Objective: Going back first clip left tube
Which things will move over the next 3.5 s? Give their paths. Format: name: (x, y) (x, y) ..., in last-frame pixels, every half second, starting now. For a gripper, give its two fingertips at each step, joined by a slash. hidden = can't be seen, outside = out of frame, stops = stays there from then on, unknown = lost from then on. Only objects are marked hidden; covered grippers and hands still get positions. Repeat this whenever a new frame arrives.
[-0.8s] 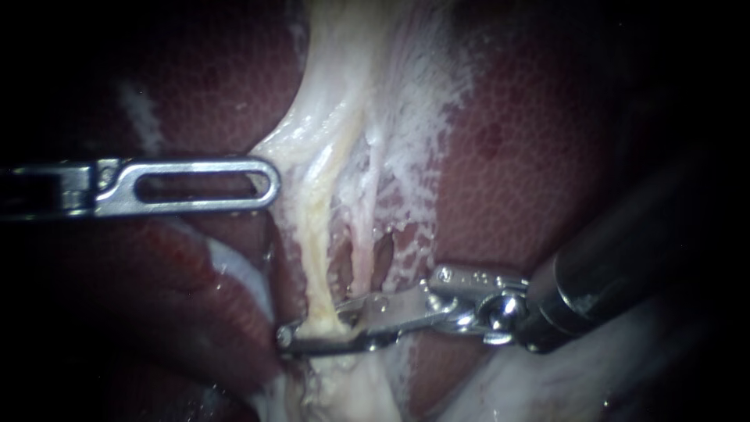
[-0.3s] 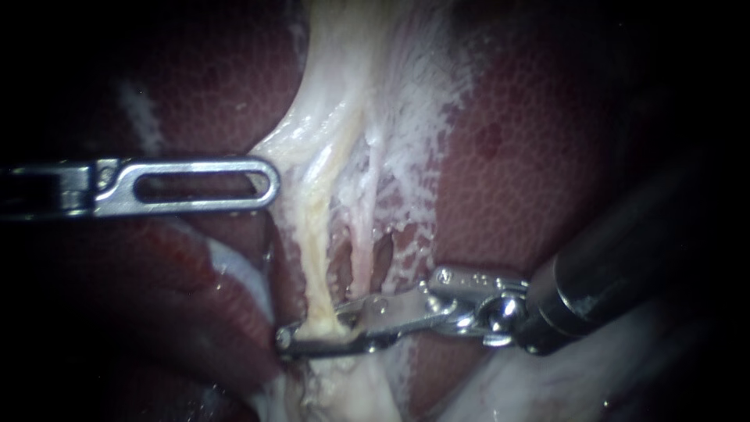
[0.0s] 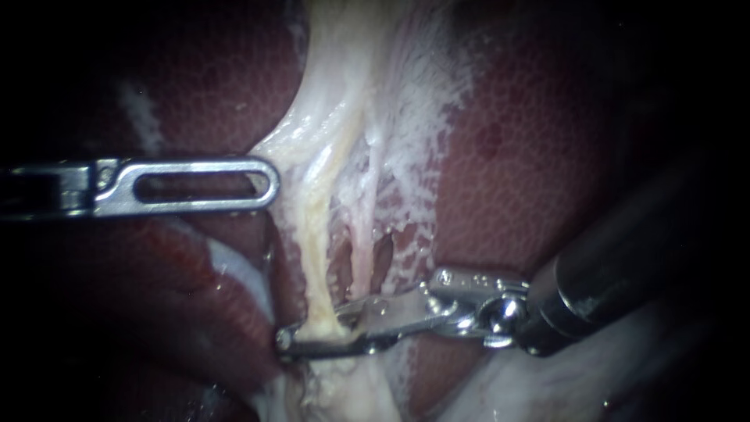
white surgical clip: (321, 338) (327, 328) (325, 325) (325, 325) (326, 325) (329, 325) (333, 325) (337, 326)
pale gallbladder neck with duct: (329, 144) (330, 143) (330, 143) (331, 144) (331, 145) (334, 147) (340, 152) (346, 157)
left gripper: (280, 183)/(274, 186) (280, 183)/(274, 186) (280, 183)/(274, 186) (281, 184)/(275, 187) (282, 185)/(276, 188) (289, 188)/(283, 192) (304, 196)/(297, 199) (319, 204)/(312, 207)
right gripper: (282, 335)/(281, 351) (296, 316)/(294, 376) (305, 291)/(307, 367) (372, 256)/(374, 335) (439, 220)/(440, 304) (480, 199)/(482, 286) (483, 199)/(485, 287) (486, 199)/(488, 289)

